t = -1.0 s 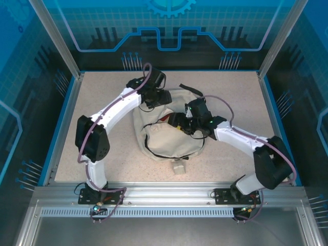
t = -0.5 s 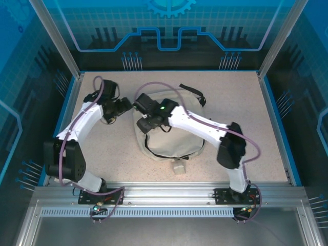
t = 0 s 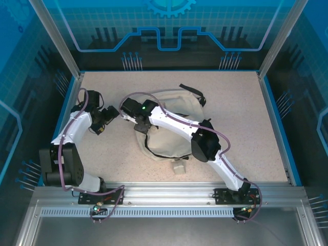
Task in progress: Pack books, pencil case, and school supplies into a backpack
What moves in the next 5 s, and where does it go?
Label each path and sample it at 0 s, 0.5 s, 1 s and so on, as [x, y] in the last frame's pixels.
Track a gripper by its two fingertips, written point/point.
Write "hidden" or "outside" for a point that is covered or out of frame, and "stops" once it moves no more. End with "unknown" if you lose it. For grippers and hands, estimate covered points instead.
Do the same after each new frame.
robot's left gripper: [104, 126]/[116, 114] [105, 125]/[118, 113] [121, 124]/[131, 113] [147, 120]/[150, 116] [154, 119]/[154, 118] [149, 119]/[149, 119] [146, 120]/[146, 120] [148, 120]/[148, 120] [148, 120]/[148, 119] [147, 119]/[147, 119] [145, 120]/[146, 120]
robot's right gripper: [144, 126]/[148, 117] [149, 120]/[149, 120] [153, 112]/[153, 112] [156, 114]/[156, 114] [156, 114]/[156, 114] [186, 110]/[186, 110] [181, 111]/[186, 111] [161, 116]/[168, 119] [160, 117]/[162, 118] [159, 113]/[159, 113] [172, 111]/[172, 111]

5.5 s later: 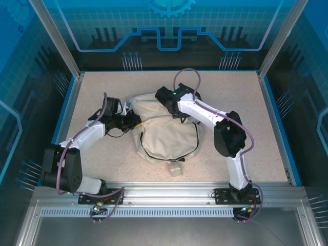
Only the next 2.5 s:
robot's left gripper: [142, 120]/[142, 120] [140, 115]/[143, 113] [106, 102]/[122, 95] [92, 123]/[109, 117] [102, 116]/[119, 114] [102, 114]/[120, 111]
robot's right gripper: [189, 111]/[189, 111] [189, 108]/[197, 109] [219, 100]/[239, 105] [226, 119]/[245, 121] [217, 115]/[235, 115] [215, 115]/[233, 114]

